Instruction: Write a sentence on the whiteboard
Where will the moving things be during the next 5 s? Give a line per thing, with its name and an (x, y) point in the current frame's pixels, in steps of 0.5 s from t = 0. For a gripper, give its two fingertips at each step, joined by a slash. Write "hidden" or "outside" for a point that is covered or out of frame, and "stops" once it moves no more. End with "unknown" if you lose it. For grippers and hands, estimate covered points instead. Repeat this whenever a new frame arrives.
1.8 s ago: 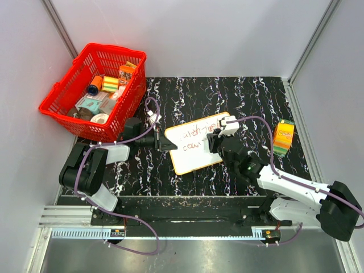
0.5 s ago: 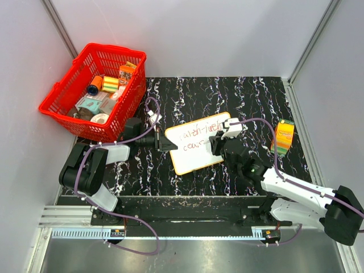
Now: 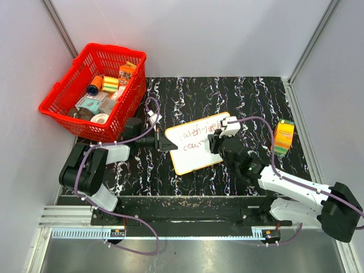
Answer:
robot's right gripper: (210, 135)/(212, 135) (209, 134)/(211, 134) (209, 134)/(211, 134) (210, 138)/(212, 138) (210, 135)/(212, 135) (211, 134)/(213, 134) (211, 135)/(213, 135) (212, 137)/(214, 137) (215, 134)/(217, 134) (217, 131)/(219, 131) (215, 131)/(217, 131)

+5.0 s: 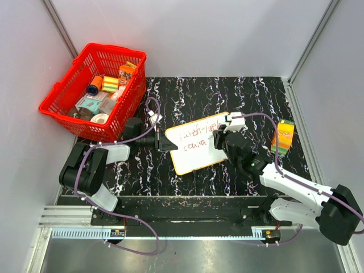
white marker with red cap: (222, 133) (222, 133) (222, 133) (222, 134) (223, 133) (223, 133) (223, 136) (222, 139) (221, 140) (227, 137) (229, 135)
robot's right gripper: (215, 131)/(217, 131) (213, 133)/(215, 133) (214, 135)/(216, 135) (214, 133)/(217, 133) (216, 131)/(218, 131) (216, 131)/(218, 131) (216, 135)/(218, 135) (214, 138)/(216, 138) (214, 139)/(216, 138) (220, 135)/(222, 135) (222, 134)/(224, 134)

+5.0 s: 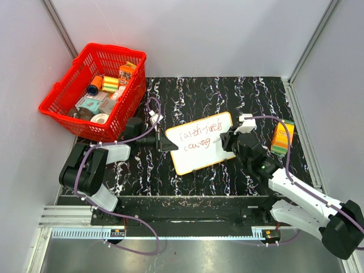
white marker with red cap: (229, 135) (226, 134) (226, 133) (229, 131) (229, 130) (226, 130) (229, 130) (232, 130) (235, 130) (236, 131) (234, 135)
robot's left gripper: (178, 148)/(178, 148) (178, 148)/(178, 148) (178, 148)/(178, 148) (177, 148)/(178, 148) (177, 148)/(178, 148) (177, 148)/(178, 148) (177, 148)/(178, 148) (178, 148)/(178, 148) (178, 148)/(178, 148) (175, 147)/(178, 148) (166, 144)/(176, 149)
robot's right gripper: (222, 134)/(224, 134) (219, 132)/(221, 132) (219, 132)/(221, 132) (222, 130)/(224, 130) (222, 129)/(224, 129) (220, 129)/(222, 129) (221, 134)/(223, 134) (225, 133)/(227, 134) (232, 126)/(234, 126) (232, 127)/(234, 127) (231, 130)/(233, 130)

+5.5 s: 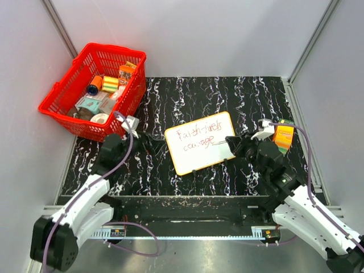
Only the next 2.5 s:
white marker with red cap: (230, 141) (222, 176) (223, 185) (221, 189) stops
robot's left gripper: (151, 134)/(165, 140) (140, 133)/(156, 138) (140, 134)/(156, 138) (145, 135)/(160, 139) (141, 136)/(157, 136) (133, 137)/(150, 133)
robot's right gripper: (228, 137)/(229, 137) (221, 173)/(222, 174) (221, 181)/(225, 184) (217, 171)/(228, 182) (219, 152)/(235, 157) (231, 126)/(252, 128)

